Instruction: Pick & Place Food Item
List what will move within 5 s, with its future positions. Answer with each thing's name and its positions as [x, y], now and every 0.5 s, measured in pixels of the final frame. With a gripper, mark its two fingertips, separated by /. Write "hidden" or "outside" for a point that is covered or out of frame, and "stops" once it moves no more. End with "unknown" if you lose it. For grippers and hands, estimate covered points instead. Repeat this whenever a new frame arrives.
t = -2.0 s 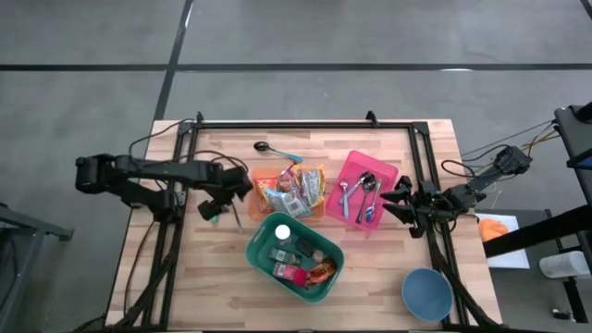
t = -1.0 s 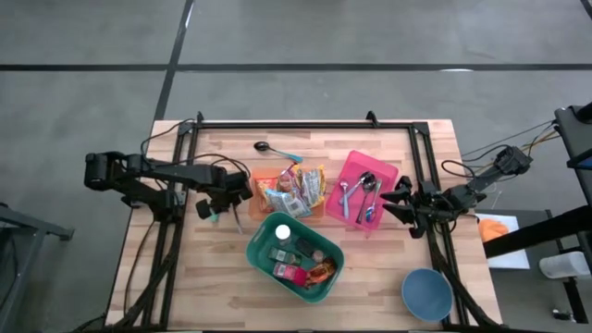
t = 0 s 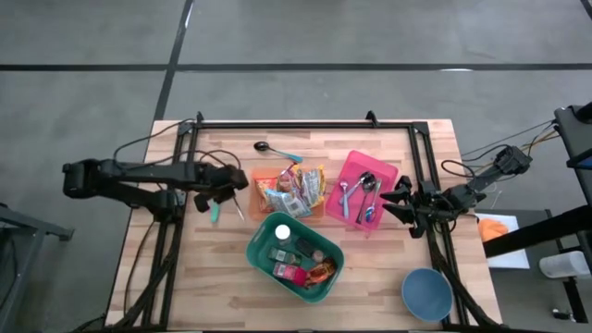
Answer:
silver metal spoon: [231, 194] [231, 160] [262, 156] [294, 152] [331, 160] [351, 175] [352, 184] [351, 186] [352, 186] [356, 187] [357, 187]
robot's left gripper: [234, 196]/[234, 196] [232, 160]/[232, 160] [255, 131]/[255, 131] [290, 146]/[290, 146] [337, 157]/[337, 157] [355, 180]/[355, 180] [353, 185]/[353, 185] [352, 182]/[356, 187] [353, 164]/[358, 171] [281, 147]/[293, 152] [222, 170]/[236, 171]

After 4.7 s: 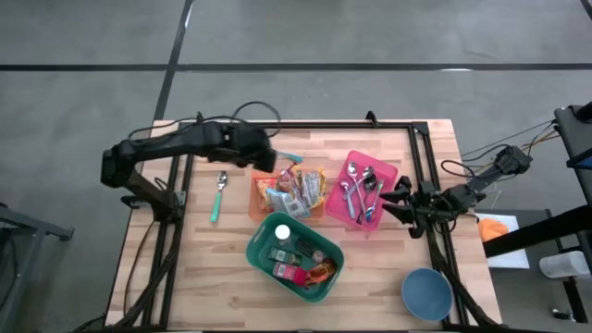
spoon with mint green handle: [218, 196] [218, 196] [218, 196] [218, 196] [219, 196] [219, 196] [222, 189] [236, 163] [279, 151] [321, 143] [355, 164]
robot's left gripper: [248, 156]/[261, 159] [217, 183]/[230, 183] [213, 197]/[225, 197] [214, 198]/[226, 199] [218, 199]/[222, 199] [219, 199]/[221, 199] [220, 195]/[222, 195] [231, 161]/[233, 162] [279, 136]/[280, 137] [325, 144]/[325, 145] [356, 166]/[357, 167]

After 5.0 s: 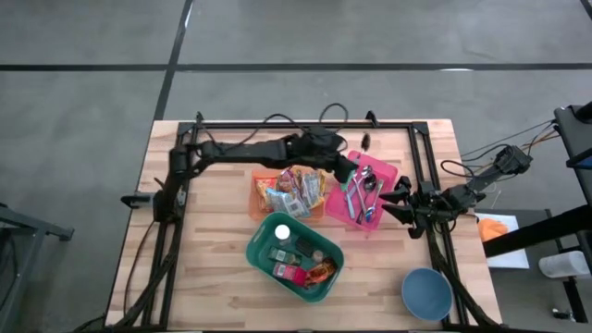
spoon with mint green handle: [355, 163] [356, 177] [356, 184] [355, 191] [354, 197] stops
robot's left gripper: [355, 164]/[357, 165] [355, 178]/[357, 179] [353, 185]/[355, 186] [350, 183]/[357, 188] [351, 182]/[359, 187] [352, 171]/[359, 176] [325, 150]/[336, 151] [277, 144]/[290, 141] [270, 133]/[278, 127] [265, 148]/[271, 140] [271, 146]/[277, 139]

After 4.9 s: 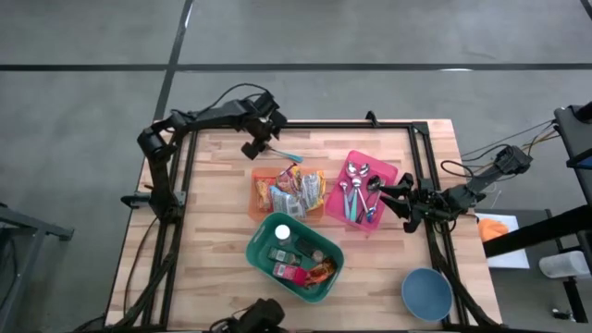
robot's left gripper: [270, 147]/[277, 139] [275, 150]/[282, 143] [273, 150]/[278, 141] [271, 146]/[276, 137] [275, 152]/[279, 143] [268, 153]/[271, 144] [273, 154]/[275, 145] [271, 156]/[273, 149] [270, 157]/[272, 152] stops

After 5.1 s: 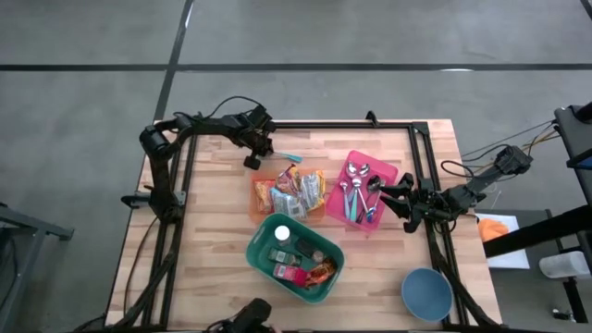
dark spoon with teal handle: [277, 153] [276, 150] [284, 130] [297, 130] [312, 143] [322, 158] [335, 170] [346, 178] [347, 183] stops
robot's left gripper: [271, 155]/[271, 155] [270, 149]/[270, 149] [279, 126]/[279, 125] [293, 122]/[294, 122] [313, 135]/[313, 135] [320, 151]/[321, 152] [336, 166]/[337, 166] [351, 176]/[351, 176] [347, 180]/[347, 180] [343, 181]/[348, 185] [344, 180]/[351, 186]

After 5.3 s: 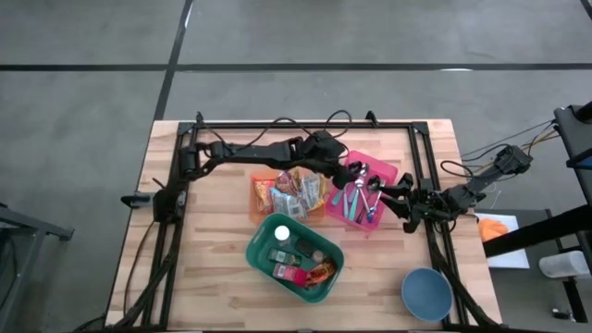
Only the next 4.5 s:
robot's left gripper: [351, 173]/[357, 179] [351, 160]/[352, 162] [328, 145]/[328, 145] [277, 137]/[277, 137] [232, 148]/[232, 148] [218, 157]/[218, 157] [228, 168]/[228, 168] [231, 173]/[231, 173] stops

